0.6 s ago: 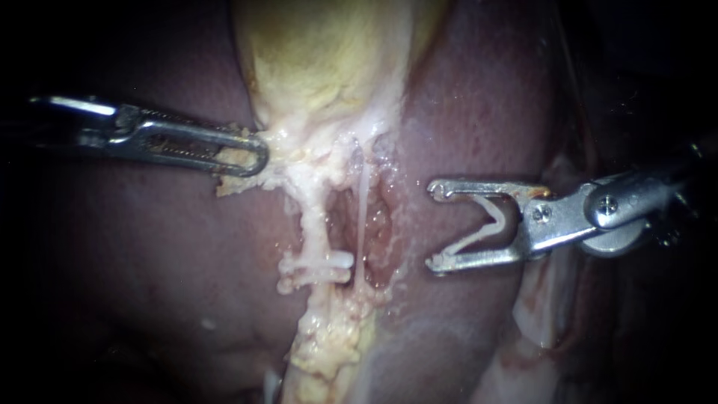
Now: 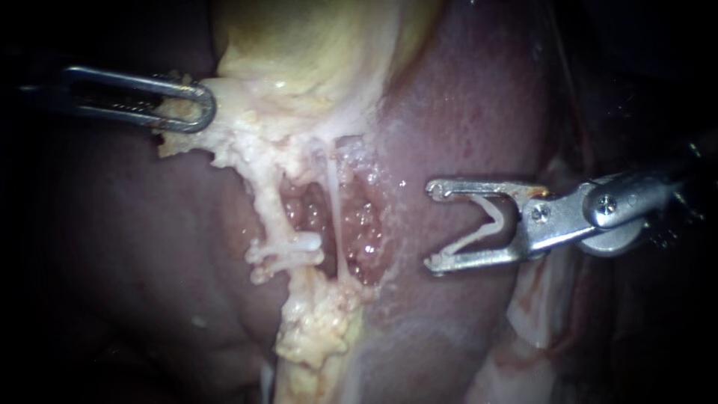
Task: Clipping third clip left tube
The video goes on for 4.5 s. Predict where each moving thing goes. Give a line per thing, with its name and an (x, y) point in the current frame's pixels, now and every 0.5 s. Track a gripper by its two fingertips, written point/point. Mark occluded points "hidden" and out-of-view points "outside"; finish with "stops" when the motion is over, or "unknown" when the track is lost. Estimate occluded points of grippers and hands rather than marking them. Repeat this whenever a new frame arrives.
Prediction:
white surgical clip: (470, 224) (432, 226) (393, 227) (354, 227) (312, 223) (275, 220) (260, 220) stops
left gripper: (215, 108)/(211, 114) (219, 110)/(214, 116) (222, 113)/(217, 118) (225, 115)/(220, 120) (226, 115)/(222, 121) (229, 117)/(224, 123) stops
right gripper: (427, 189)/(426, 265) (390, 193)/(389, 264) (353, 197)/(353, 263) (315, 199)/(315, 262) (275, 194)/(273, 258) (234, 193)/(234, 254) (219, 193)/(214, 253) (221, 196)/(212, 247) (220, 206)/(213, 237) (219, 215)/(219, 229)

